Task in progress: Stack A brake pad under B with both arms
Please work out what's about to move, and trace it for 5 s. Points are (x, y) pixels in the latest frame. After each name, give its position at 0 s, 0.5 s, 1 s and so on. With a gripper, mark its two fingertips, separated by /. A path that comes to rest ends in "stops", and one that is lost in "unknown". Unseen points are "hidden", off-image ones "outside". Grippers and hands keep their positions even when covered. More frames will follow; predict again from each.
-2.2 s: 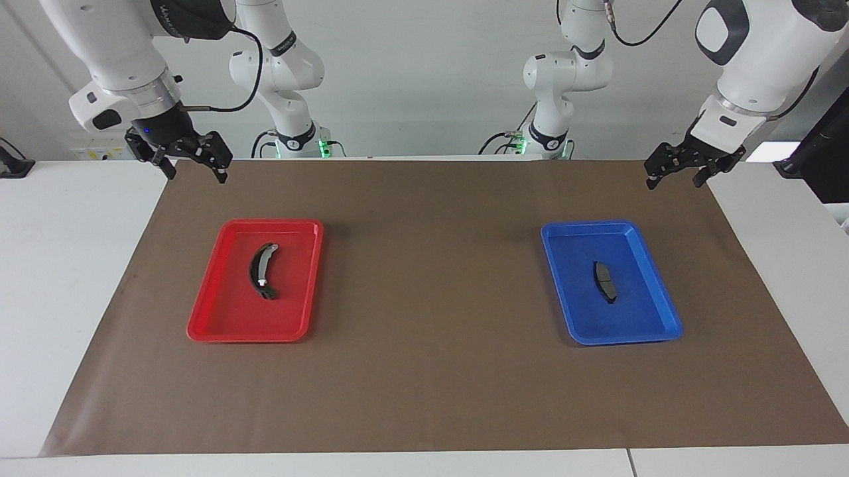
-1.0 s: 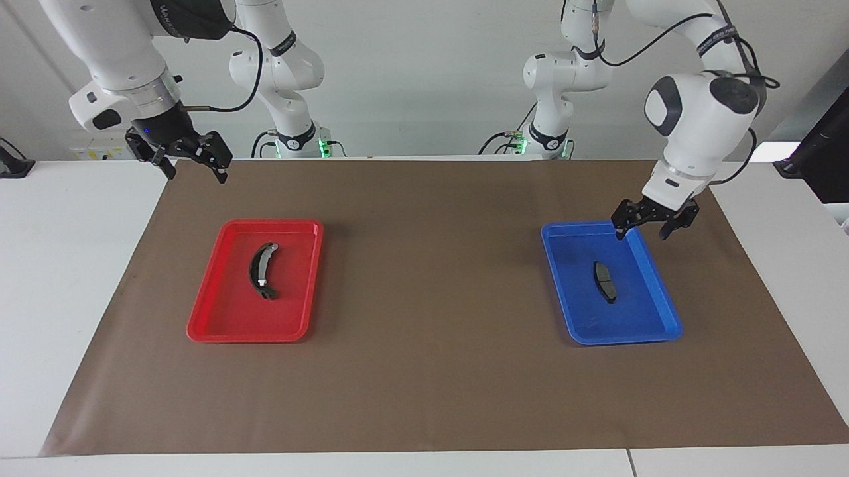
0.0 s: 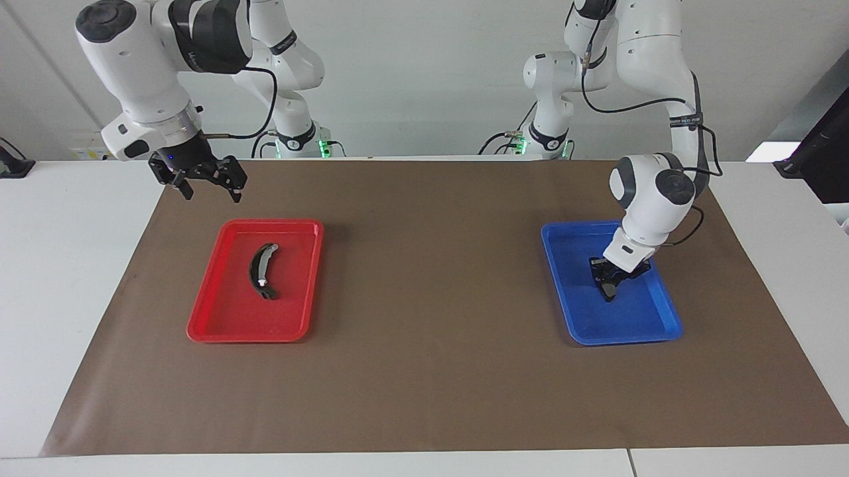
small flat dark brake pad: (605, 281) (583, 266) (489, 275) (450, 283) (440, 285) stops
curved dark brake shoe: (263, 270) (263, 270) (263, 270) (263, 270) (263, 270) (278, 268) (327, 266) (389, 270) (424, 274) (437, 276) (438, 278)
robot's left gripper: (598, 284)/(614, 284) (578, 268)/(593, 267) (481, 279)/(496, 278) (429, 288)/(447, 287) (452, 289)/(488, 288) (553, 257)/(591, 256) (634, 224)/(677, 223) (661, 201)/(706, 201) (657, 198)/(702, 197) (655, 190)/(700, 189) (655, 190)/(699, 189)
robot's right gripper: (190, 195)/(235, 198) (215, 237)/(256, 236) (234, 266)/(272, 263) (242, 273)/(278, 269) (250, 275)/(272, 272) (254, 274)/(271, 272) (313, 267)/(331, 266) (387, 273)/(404, 272) (408, 279)/(424, 276) (424, 280)/(440, 277) (424, 284)/(440, 281)

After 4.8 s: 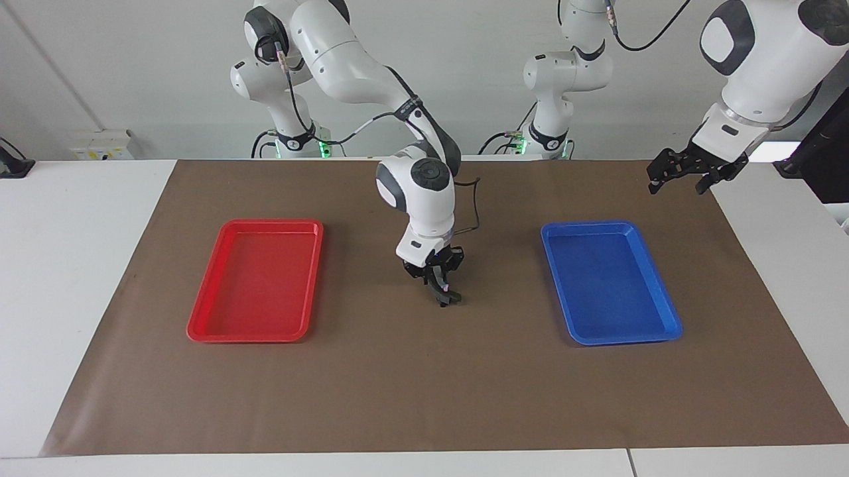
robot's right gripper: (426, 282)/(442, 279) (423, 284)/(439, 282) (421, 284)/(440, 282) (407, 284)/(444, 281) (313, 275)/(355, 281) (218, 236)/(263, 244) (187, 189)/(233, 196) (184, 180)/(231, 185) (174, 180)/(223, 183) stops

